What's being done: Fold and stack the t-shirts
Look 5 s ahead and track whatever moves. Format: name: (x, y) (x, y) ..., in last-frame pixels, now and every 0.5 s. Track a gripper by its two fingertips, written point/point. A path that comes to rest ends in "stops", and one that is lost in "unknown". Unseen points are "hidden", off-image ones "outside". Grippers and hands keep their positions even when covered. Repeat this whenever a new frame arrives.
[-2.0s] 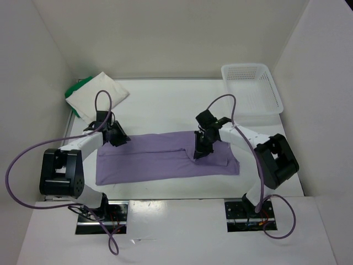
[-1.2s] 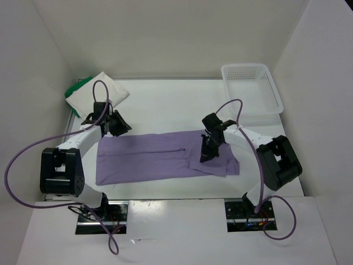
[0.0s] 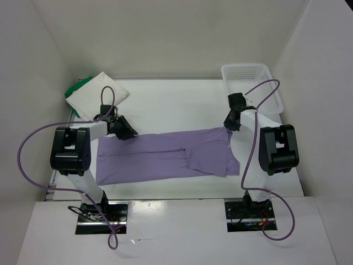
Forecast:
purple t-shirt: (164, 156) (163, 156) (163, 156) (163, 156) (163, 156) (153, 140) (150, 132) (151, 130) (151, 130) (165, 135) (176, 139)
robot's left gripper: (134, 136)/(137, 133) (128, 136)/(130, 133) (136, 134)/(138, 132) (126, 140)/(128, 137) (152, 123)/(155, 121) (148, 128)/(153, 125) (137, 126)/(148, 118) (133, 125)/(137, 122) (134, 126)/(139, 123) (141, 120)/(149, 117) (155, 109)/(160, 107)
robot's right gripper: (229, 128)/(230, 128) (229, 126)/(231, 127) (218, 132)/(218, 132) (218, 129)/(221, 130) (202, 141)/(202, 141) (175, 100)/(177, 101) (172, 88)/(174, 89) (162, 149)/(171, 151) (163, 145)/(163, 145) (197, 148)/(197, 148) (197, 144)/(201, 146)

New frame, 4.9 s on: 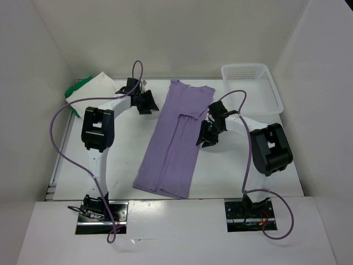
purple t-shirt: (176, 139) (176, 139) (165, 136) (164, 136) (164, 136) (164, 136) (164, 136) (164, 132) (165, 119) (165, 114) (165, 113)
robot's left gripper: (152, 113)/(159, 110) (171, 105)/(171, 104) (151, 103)/(152, 103) (139, 125)/(149, 119) (136, 171)/(141, 168) (134, 186)/(141, 182) (138, 188)/(139, 188) (143, 171)/(143, 171) (143, 125)/(143, 125) (142, 116)/(143, 115) (142, 115)/(146, 112)
robot's right gripper: (197, 144)/(202, 146) (195, 141)/(200, 143) (196, 141)/(202, 143) (190, 160)/(198, 162) (185, 176)/(194, 178) (187, 181)/(193, 183) (189, 184)/(191, 184) (187, 169)/(187, 169) (190, 128)/(190, 128) (187, 112)/(187, 112) (187, 112)/(194, 115)

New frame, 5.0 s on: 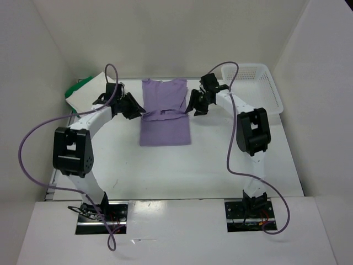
purple t-shirt: (165, 113) (165, 114) (168, 117) (169, 125) stops
robot's left gripper: (142, 115)/(146, 112) (152, 138)/(155, 136) (151, 149)/(154, 147) (147, 149)/(150, 148) (149, 153)/(152, 152) (147, 156)/(150, 154) (144, 152)/(148, 150) (145, 156)/(149, 153) (142, 156)/(147, 153) (139, 161)/(143, 158) (143, 160)/(145, 158)
robot's right gripper: (187, 112)/(194, 115) (182, 136)/(182, 136) (188, 147)/(188, 147) (187, 145)/(187, 145) (167, 140)/(167, 140) (167, 123)/(167, 123) (165, 119)/(165, 119) (158, 135)/(158, 135) (158, 110)/(159, 110) (187, 142)/(192, 144) (191, 157)/(196, 159)

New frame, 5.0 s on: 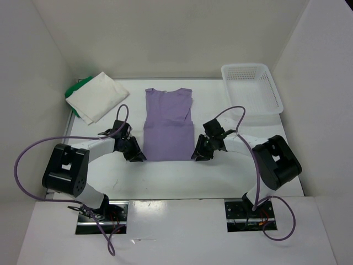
purple t-shirt: (169, 126) (169, 126) (171, 133) (173, 126) (173, 120) (176, 118) (176, 120) (177, 124) (176, 127) (175, 130) (176, 130)
robot's left gripper: (143, 160)/(145, 159) (144, 160)/(144, 160) (141, 158)/(141, 158) (146, 115)/(146, 115) (148, 104)/(149, 103) (148, 99)/(152, 96) (166, 137)/(171, 134) (155, 149)/(161, 145) (164, 128)/(167, 125) (155, 141)/(163, 136) (145, 135)/(156, 128)
robot's right gripper: (192, 158)/(195, 159) (195, 157)/(195, 157) (199, 159)/(199, 159) (198, 113)/(198, 113) (196, 99)/(196, 99) (195, 97)/(195, 97) (189, 129)/(189, 129) (193, 136)/(193, 136) (188, 111)/(188, 111) (186, 107)/(187, 107) (187, 105)/(195, 107)

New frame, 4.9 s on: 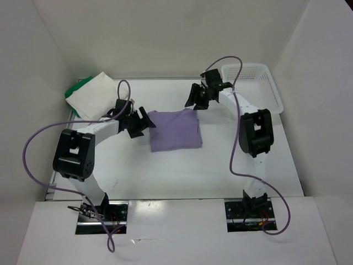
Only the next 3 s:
purple t-shirt: (175, 130) (179, 129) (161, 91) (122, 92) (95, 94) stops
robot's left gripper: (144, 134)/(155, 127) (161, 128)/(163, 127) (153, 79)/(153, 79) (80, 111)/(86, 97) (108, 132)/(116, 119) (126, 139)/(136, 128) (124, 140)/(133, 129)
robot's right gripper: (186, 106)/(193, 109) (191, 112)/(199, 115) (205, 109)/(213, 113) (203, 116)/(210, 120) (192, 126)/(205, 132) (189, 133)/(202, 138) (192, 136)/(205, 140)

